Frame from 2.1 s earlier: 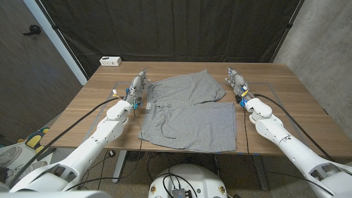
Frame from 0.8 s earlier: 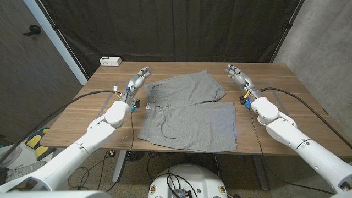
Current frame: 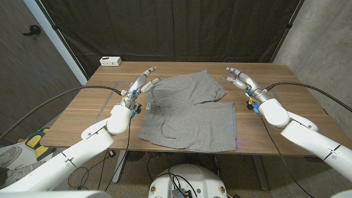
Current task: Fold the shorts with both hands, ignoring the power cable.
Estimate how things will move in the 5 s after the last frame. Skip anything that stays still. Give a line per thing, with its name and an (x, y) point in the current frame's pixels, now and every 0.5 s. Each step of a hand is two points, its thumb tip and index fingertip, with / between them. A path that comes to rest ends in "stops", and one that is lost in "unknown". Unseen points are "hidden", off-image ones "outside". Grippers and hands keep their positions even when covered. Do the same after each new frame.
left robot hand: (163, 78)/(156, 67) (167, 84)/(159, 71) (169, 92)/(162, 76) (168, 101)/(162, 83) (166, 110)/(162, 90) (161, 118)/(159, 98) (156, 125)/(156, 105) (151, 131)/(153, 112) (148, 136)/(150, 118) (148, 138)/(150, 123) (148, 138)/(151, 126)
right robot hand: (223, 77)/(227, 68) (223, 84)/(228, 73) (224, 92)/(228, 80) (227, 100)/(230, 87) (229, 108)/(232, 95) (232, 117)/(233, 102) (233, 126)/(233, 110) (233, 134)/(233, 119) (233, 141)/(231, 127) (233, 145)/(230, 133) (231, 148)/(228, 135)

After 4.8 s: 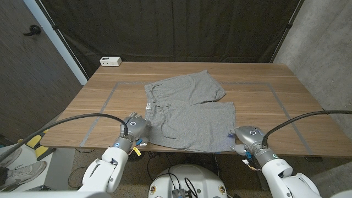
left robot hand: (148, 139)/(151, 125) (149, 136)/(151, 127) (149, 134)/(151, 129) (147, 133)/(150, 130) (145, 132)/(147, 129) (141, 129)/(143, 122) (143, 133)/(144, 119) (145, 135)/(146, 126) (146, 133)/(149, 128) (146, 130)/(148, 126) (141, 124)/(144, 120)
right robot hand: (232, 147)/(229, 134) (229, 148)/(227, 136) (228, 144)/(226, 139) (229, 143)/(227, 139) (230, 139)/(229, 135) (231, 134)/(230, 131) (231, 133)/(230, 130) (229, 132)/(228, 129) (228, 132)/(227, 128) (228, 130)/(228, 127) (229, 128)/(228, 124)

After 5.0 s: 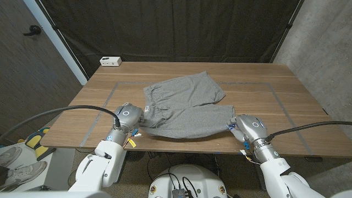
left robot hand: (141, 124)/(144, 120) (136, 114)/(139, 110) (128, 109)/(133, 105) (126, 109)/(132, 105) (147, 118)/(147, 106) (154, 127)/(155, 112) (160, 135)/(161, 119) (160, 141)/(162, 130) (157, 140)/(161, 134) (155, 136)/(159, 131) (152, 129)/(155, 124)
right robot hand: (229, 128)/(228, 124) (229, 123)/(228, 119) (234, 113)/(233, 110) (235, 108)/(234, 105) (232, 109)/(231, 106) (232, 111)/(231, 108) (233, 113)/(232, 110) (233, 115)/(232, 112) (233, 115)/(232, 112) (232, 114)/(231, 110) (232, 110)/(231, 107)

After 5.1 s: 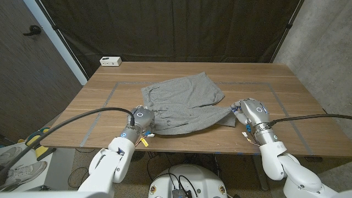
grey shorts: (185, 106) (186, 103) (186, 100) (186, 97) (185, 96) (183, 94) (181, 93) (180, 91) (179, 90) (177, 88) (175, 87)
left robot hand: (151, 128)/(154, 123) (147, 119)/(148, 113) (144, 112)/(144, 107) (140, 106)/(141, 102) (137, 101)/(138, 97) (135, 96)/(135, 92) (132, 89)/(133, 86) (135, 84)/(136, 81) (136, 81)/(137, 77) (134, 79)/(135, 75) (132, 79)/(132, 75)
right robot hand: (232, 109)/(230, 106) (232, 106)/(230, 102) (231, 100)/(230, 97) (229, 92)/(228, 89) (225, 84)/(224, 81) (220, 76)/(219, 74) (216, 70)/(216, 67) (213, 66)/(213, 64) (211, 64)/(211, 61) (206, 62)/(206, 59) (204, 61)/(204, 58)

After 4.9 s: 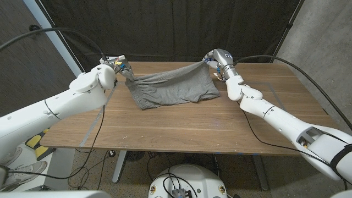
left robot hand: (132, 79)/(133, 75) (130, 80)/(130, 75) (130, 81)/(130, 76) (129, 83)/(130, 78) (130, 85)/(131, 81) (132, 86)/(133, 82) (134, 87)/(133, 82) (136, 86)/(133, 79) (142, 84)/(135, 74) (150, 83)/(139, 74) (149, 89)/(141, 79)
right robot hand: (204, 61)/(204, 58) (205, 61)/(204, 58) (203, 62)/(202, 59) (200, 64)/(200, 61) (198, 66)/(197, 63) (198, 69)/(197, 65) (198, 71)/(196, 64) (197, 70)/(196, 64) (196, 70)/(197, 64) (198, 74)/(197, 68) (198, 80)/(196, 73)

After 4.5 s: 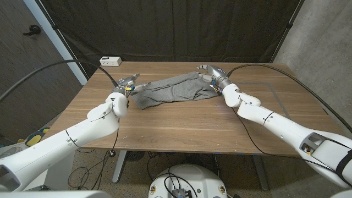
left robot hand: (150, 83)/(139, 74) (149, 89)/(141, 79) (147, 94)/(144, 83) (148, 100)/(146, 87) (153, 105)/(147, 91) (152, 107)/(148, 94) (150, 104)/(148, 96) (150, 100)/(150, 94) (151, 96)/(152, 91) (153, 92)/(154, 86) (156, 87)/(159, 81)
right robot hand: (198, 74)/(197, 68) (198, 80)/(196, 73) (198, 86)/(196, 79) (197, 91)/(195, 85) (196, 94)/(195, 88) stops

